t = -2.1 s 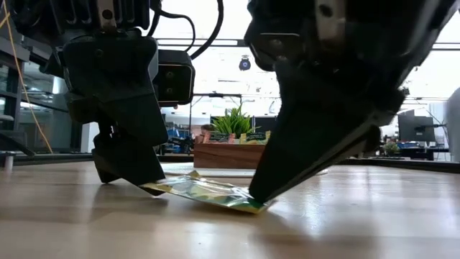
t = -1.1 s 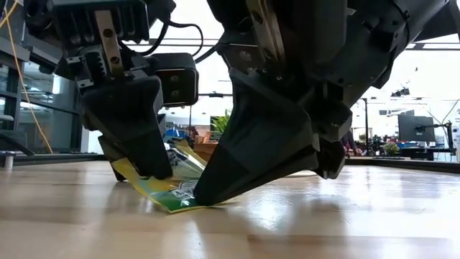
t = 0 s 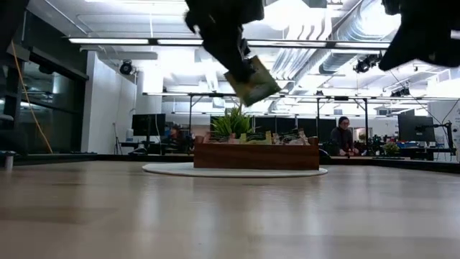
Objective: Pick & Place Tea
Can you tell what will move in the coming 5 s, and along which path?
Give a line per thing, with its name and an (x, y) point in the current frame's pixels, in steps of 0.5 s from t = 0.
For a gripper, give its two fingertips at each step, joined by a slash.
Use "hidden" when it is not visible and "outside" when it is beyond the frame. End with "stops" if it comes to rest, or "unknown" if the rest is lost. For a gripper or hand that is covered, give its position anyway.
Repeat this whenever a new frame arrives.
green and yellow tea packet: (252, 81) (243, 88) (249, 98) (251, 102) (253, 117) (254, 129) (254, 133) (254, 133) (255, 132) (254, 134) (254, 140)
robot's left gripper: (244, 85)/(244, 85) (237, 83)/(237, 83) (244, 100)/(244, 100) (245, 102)/(245, 102) (246, 114)/(246, 114) (244, 131)/(244, 131) (246, 131)/(246, 131) (247, 131)/(247, 131) (248, 130)/(248, 130) stops
robot's right gripper: (380, 68)/(380, 68) (379, 87)/(379, 87) (377, 93)/(377, 93) stops

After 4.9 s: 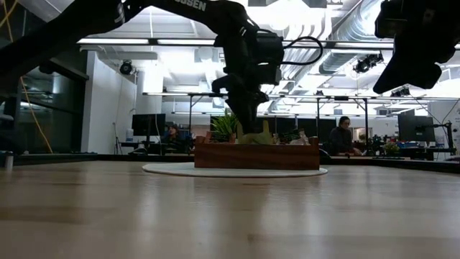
robot's left gripper: (250, 130)/(248, 130) (248, 120)/(243, 121) (255, 105)/(252, 104) (243, 73)/(242, 73) (174, 58)/(174, 58) (153, 63)/(153, 63) (146, 65)/(146, 65) (146, 66)/(146, 66) (145, 75)/(145, 75) (140, 97)/(140, 97) (140, 96)/(140, 96)
robot's right gripper: (376, 92)/(376, 92) (376, 93)/(376, 93) (374, 92)/(374, 92) (383, 52)/(383, 52) (372, 46)/(372, 46) (345, 65)/(345, 65) (349, 51)/(349, 51) (354, 54)/(354, 54) (362, 76)/(362, 76) (359, 77)/(359, 77) (353, 74)/(353, 74)

